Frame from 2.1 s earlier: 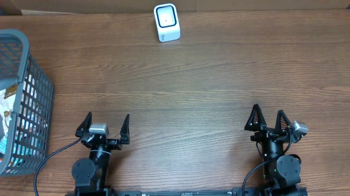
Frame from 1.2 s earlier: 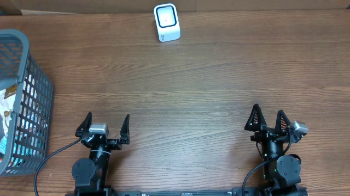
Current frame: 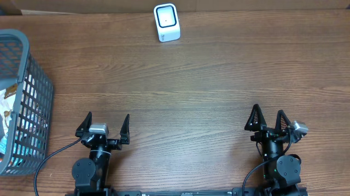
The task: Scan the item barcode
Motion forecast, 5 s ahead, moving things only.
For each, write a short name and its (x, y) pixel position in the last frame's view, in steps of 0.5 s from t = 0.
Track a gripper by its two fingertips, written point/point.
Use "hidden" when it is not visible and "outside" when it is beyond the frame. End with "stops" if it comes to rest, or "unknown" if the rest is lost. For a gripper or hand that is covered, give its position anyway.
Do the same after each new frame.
robot's left gripper: (94, 113)/(124, 116) (91, 111)/(123, 115) (86, 99)/(120, 103) (91, 85)/(122, 85) (33, 69)/(67, 51) outside/(17, 52) outside/(5, 38) outside/(17, 44) outside/(6, 44) outside/(10, 50) outside/(3, 55)

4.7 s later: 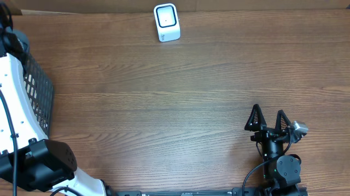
grey plastic basket: (23, 102) (23, 102) (23, 102) (23, 102) (24, 101) (26, 100) (26, 100) (26, 100) (28, 100) stops
beige and brown snack pouch: (12, 108) (12, 108) (12, 108) (12, 108) (15, 106) (18, 105) (18, 105) (18, 105) (21, 103) (23, 103) (19, 101)
small teal packet: hidden hidden hidden hidden hidden (16, 144) (16, 144) (16, 144) (20, 142) (24, 139) (24, 139)
robot's left gripper: outside/(7, 52) outside/(2, 55) outside/(10, 53) outside/(13, 45) (1, 66)/(19, 43) outside/(6, 66) outside/(18, 85) (15, 110)/(35, 93) (20, 115)/(39, 98) (21, 117)/(37, 102) (27, 111)/(29, 109)

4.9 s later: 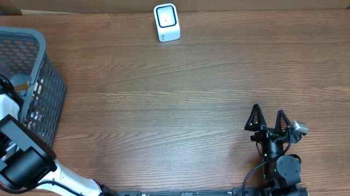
beige and brown snack pouch: (22, 103) (7, 90) (43, 85) (113, 87) (169, 90) (170, 95) (171, 100) stops
robot's left gripper: (27, 110)/(29, 108) (3, 96)/(6, 93) outside (139, 68)/(141, 67) (169, 94)/(171, 93) (170, 102)/(176, 99) (169, 88)/(186, 82) (124, 74)/(151, 62) (54, 91)/(86, 73) (11, 101)/(42, 79) outside/(14, 83)

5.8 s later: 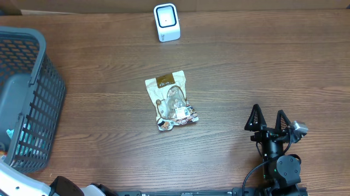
robot's left gripper: outside outside outside outside outside outside outside (7, 141)/(20, 122) (20, 143)/(31, 130) (23, 136)/(24, 136) (19, 129)/(25, 124)

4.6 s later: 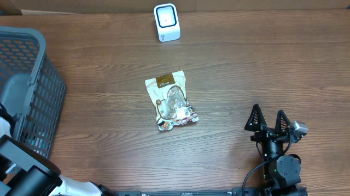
small teal packet: (24, 139) (24, 139) (24, 139) (23, 134) (22, 125) (21, 123) (21, 123) (21, 123) (21, 123) (15, 109) (4, 86)
robot's left gripper: (25, 137)/(25, 137) (19, 132)/(29, 123) (13, 141)/(31, 126) (20, 137)/(20, 137) (6, 115)/(6, 115) outside (9, 127)/(22, 111) (17, 137)/(29, 120) (24, 133)/(29, 125) (21, 129)/(23, 126) outside

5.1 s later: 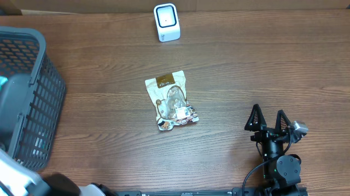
small teal packet: (2, 82) (72, 81) (130, 85) (140, 105) (142, 109) stops
robot's left gripper: outside (65, 65)/(68, 63) (135, 95)/(137, 94) (134, 110)/(150, 108) (128, 98)/(154, 93) (113, 55)/(147, 52) (1, 69)/(31, 41) outside outside/(20, 115) (8, 143)/(29, 118) (32, 143)/(48, 121)

